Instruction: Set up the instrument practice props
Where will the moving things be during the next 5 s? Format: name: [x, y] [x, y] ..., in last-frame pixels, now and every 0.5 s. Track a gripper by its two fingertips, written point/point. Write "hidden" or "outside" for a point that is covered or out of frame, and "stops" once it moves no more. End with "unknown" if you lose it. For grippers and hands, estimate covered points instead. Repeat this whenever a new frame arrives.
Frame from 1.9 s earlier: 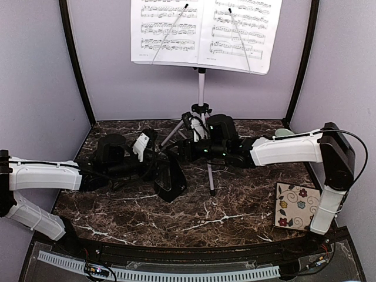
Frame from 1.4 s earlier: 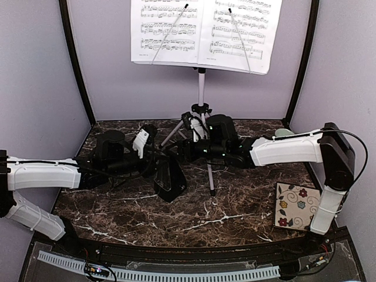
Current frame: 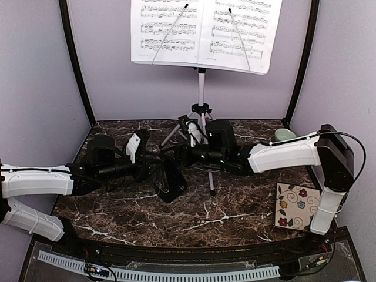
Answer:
clear plastic metronome cover: [160, 176] [160, 177] [160, 177] [161, 176] [163, 174] [163, 175] [162, 180] [140, 160] [133, 171] [129, 176] [129, 176]
robot's left gripper: [157, 156]/[164, 163] [157, 156]/[163, 163] [157, 157]/[163, 163] [157, 156]/[166, 164] [161, 155]/[171, 164] [160, 155]/[167, 162] [159, 160]/[164, 167] [134, 137]/[142, 139] [132, 156]/[140, 156] [130, 162]/[139, 162] [129, 153]/[139, 153]
robot's right gripper: [165, 158]/[178, 152] [165, 158]/[177, 152] [166, 159]/[178, 152] [170, 155]/[182, 148] [170, 155]/[183, 148] [170, 156]/[182, 148] [170, 156]/[183, 148] [168, 153]/[181, 144] [166, 152]/[180, 141] [166, 155]/[183, 141] [179, 155]/[195, 144]

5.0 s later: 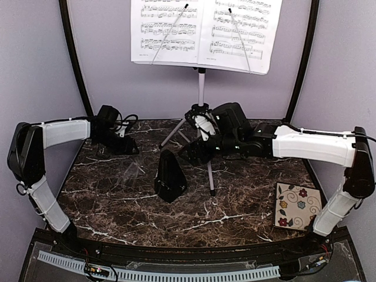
robot's left gripper: [129, 153]/[139, 153] [147, 169]/[152, 169] [149, 184]/[153, 184] [152, 182]/[156, 182] [150, 175]/[154, 176] [149, 172]/[153, 172] [149, 172]/[153, 172] [149, 170]/[154, 171] [149, 170]/[154, 170] [149, 168]/[154, 168] [128, 152]/[133, 151]
robot's right gripper: [179, 155]/[195, 144] [189, 184]/[196, 180] [183, 181]/[190, 176] [181, 176]/[193, 167] [175, 171]/[190, 158] [163, 166]/[177, 157] [169, 166]/[178, 160] [168, 169]/[181, 160] [169, 163]/[184, 153] [192, 159]/[208, 150] [215, 146]/[233, 139]

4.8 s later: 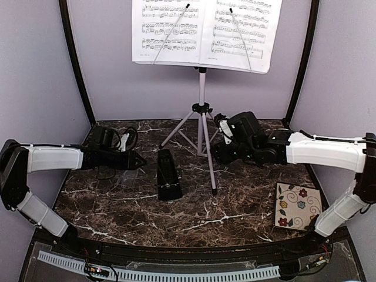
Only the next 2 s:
robot's left gripper: [141, 163]/[145, 162] [124, 127]/[130, 126] [113, 116]/[129, 112] [95, 155]/[114, 149] [93, 172]/[112, 165]
robot's right gripper: [211, 151]/[228, 143] [222, 134]/[242, 129] [249, 110]/[271, 113] [269, 143]/[288, 149] [268, 158]/[287, 163]

